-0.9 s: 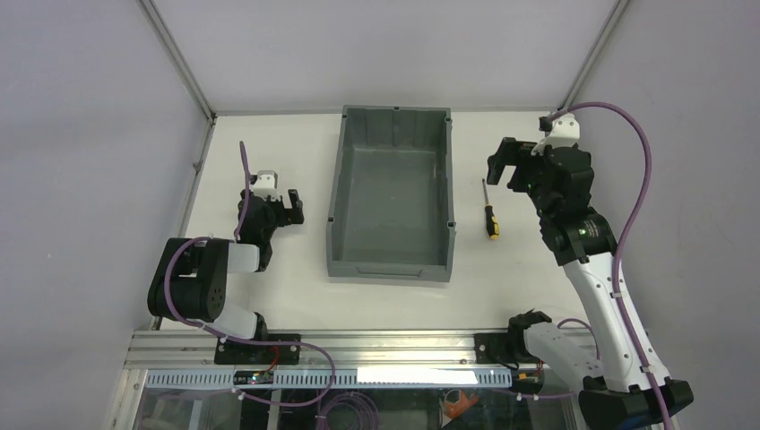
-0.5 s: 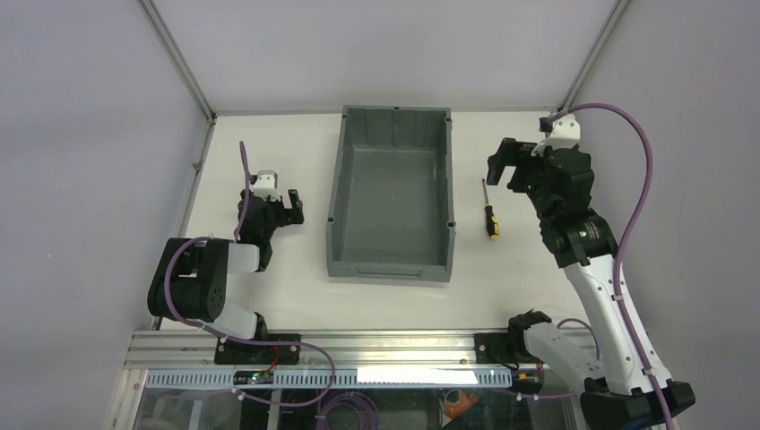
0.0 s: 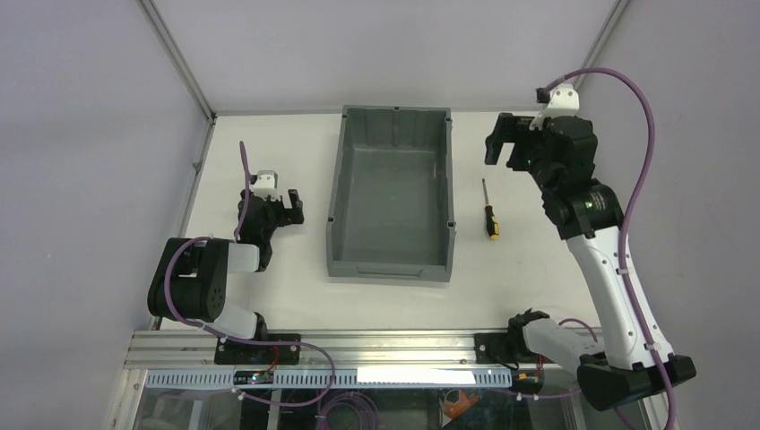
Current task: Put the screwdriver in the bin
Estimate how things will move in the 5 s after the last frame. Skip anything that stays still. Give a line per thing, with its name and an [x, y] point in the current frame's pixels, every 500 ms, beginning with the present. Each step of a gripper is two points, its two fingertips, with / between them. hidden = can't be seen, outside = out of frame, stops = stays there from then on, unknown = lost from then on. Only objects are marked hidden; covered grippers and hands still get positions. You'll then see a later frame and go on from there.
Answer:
black and yellow screwdriver: [489, 210] [489, 210] [489, 210] [489, 210] [489, 210] [489, 210] [490, 209] [492, 207] [497, 187] [492, 165] [459, 148]
right gripper: [489, 163]/[511, 166] [477, 142]/[498, 142] [474, 163]/[493, 162] [474, 189]/[492, 188] [474, 207]/[494, 208] [478, 220]/[495, 221] [485, 222]/[495, 222] [487, 220]/[496, 220] [493, 201]/[503, 201] [488, 179]/[499, 179] [456, 160]/[468, 160]

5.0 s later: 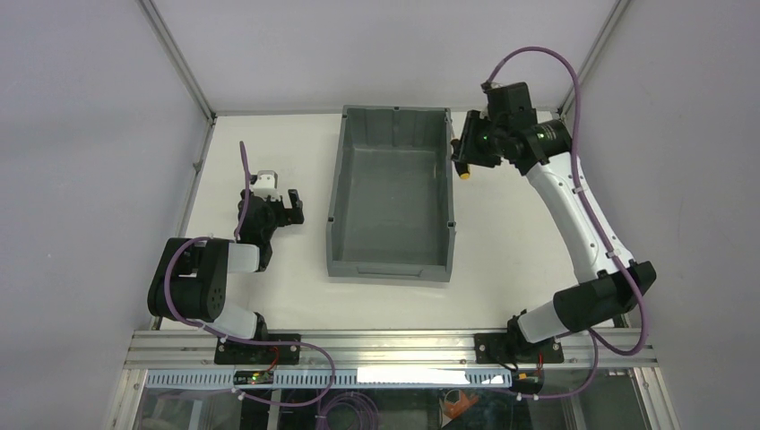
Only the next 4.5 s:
black and yellow screwdriver: [457, 147] [416, 158] [398, 170] [393, 187] [392, 195] stops
right gripper: [454, 159]/[466, 159] [413, 169]/[424, 168] [395, 184]/[405, 183] [389, 201]/[399, 201] [385, 208]/[398, 208] [373, 201]/[401, 204] [364, 165]/[386, 166] [401, 158]/[421, 159] [456, 161]/[475, 164] [486, 186]/[504, 190]

